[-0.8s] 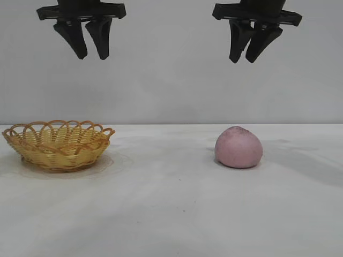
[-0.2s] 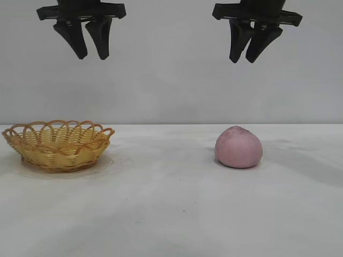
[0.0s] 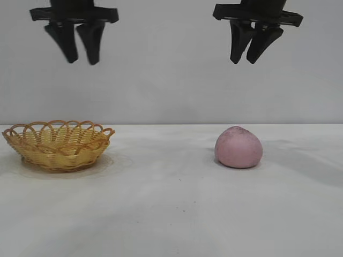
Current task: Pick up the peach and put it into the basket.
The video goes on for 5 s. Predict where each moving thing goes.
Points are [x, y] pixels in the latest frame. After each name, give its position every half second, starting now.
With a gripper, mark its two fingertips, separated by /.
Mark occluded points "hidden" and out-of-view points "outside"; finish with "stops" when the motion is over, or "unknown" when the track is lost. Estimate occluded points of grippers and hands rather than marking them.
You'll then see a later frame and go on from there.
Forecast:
yellow wicker basket: [58, 146] [58, 146] [63, 145] [113, 137] [136, 141] [139, 145] [136, 146] stops
left gripper: [72, 62]/[94, 63] [9, 101]/[30, 102] [21, 131]/[39, 133] [62, 125]/[70, 124] [77, 136]/[86, 131] [76, 137]/[88, 131] [42, 103]/[71, 96] outside outside outside outside
right gripper: [235, 63]/[252, 63] [235, 63]/[252, 63] [236, 64]/[253, 64] [236, 64]/[253, 64] [236, 64]/[253, 64] [236, 64]/[252, 64] [236, 64]/[253, 64] [234, 66]/[251, 66] [232, 69]/[249, 69] [230, 71]/[247, 72] [233, 77]/[250, 79]

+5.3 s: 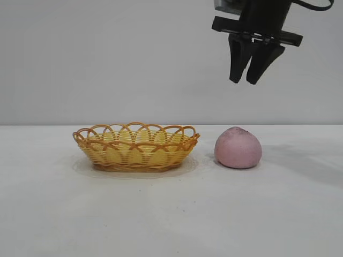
pink peach: [238, 147] [232, 128] [226, 109] [190, 113] [135, 132] [139, 139] stops
right gripper: [235, 82]/[252, 84] [229, 85]/[244, 84] [224, 89]/[237, 85] [190, 102]/[202, 98] [137, 123]/[149, 119] [131, 89]/[155, 96] [266, 92]/[289, 92] [318, 48]/[341, 50] outside outside outside

